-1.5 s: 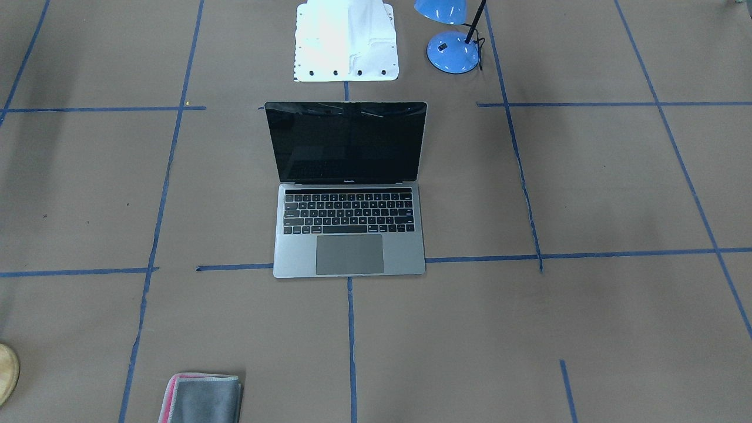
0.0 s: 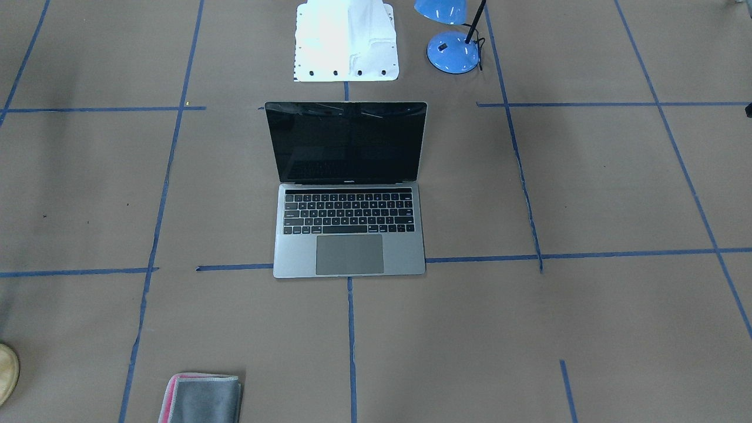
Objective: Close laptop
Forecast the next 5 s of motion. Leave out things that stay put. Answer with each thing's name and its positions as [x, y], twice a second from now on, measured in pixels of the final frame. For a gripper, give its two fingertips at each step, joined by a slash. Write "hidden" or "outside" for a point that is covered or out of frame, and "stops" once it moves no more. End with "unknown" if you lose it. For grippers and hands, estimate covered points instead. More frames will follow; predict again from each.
robot's left gripper: outside/[747, 114] [692, 140]/[649, 126] [594, 127]/[561, 109] [530, 126]/[499, 106] [464, 115]/[444, 100] [418, 101]/[417, 100] [408, 102]/[408, 102] [405, 105]/[405, 105] [413, 114]/[413, 114] [414, 122]/[413, 121] [418, 127]/[418, 127]
robot's right gripper: outside [94, 94]/[57, 111] [188, 79]/[156, 97] [254, 61]/[225, 80] [289, 68]/[272, 79] [289, 79]/[284, 81] [289, 89]/[289, 89] [286, 96]/[286, 96] [282, 102]/[282, 102] [283, 110]/[283, 110] [279, 122]/[279, 122]

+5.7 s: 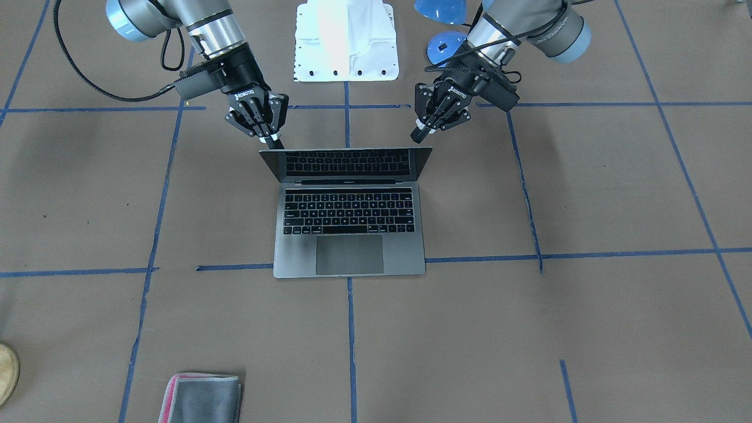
grey laptop: [348, 213] [349, 224] stops
robot's left gripper: [414, 144]/[414, 143] [415, 171]/[415, 171] [415, 195]/[415, 195] [411, 219]/[411, 219] [409, 234]/[408, 234] [438, 228]/[415, 227] [498, 191]/[459, 192] [625, 164]/[578, 160] outside/[717, 139] outside/[751, 115] outside
robot's right gripper: [279, 155]/[279, 155] [279, 175]/[279, 175] [279, 193]/[279, 193] [283, 220]/[283, 220] [286, 232]/[286, 232] [287, 225]/[270, 223] [256, 198]/[208, 197] [145, 185]/[90, 193] outside outside outside

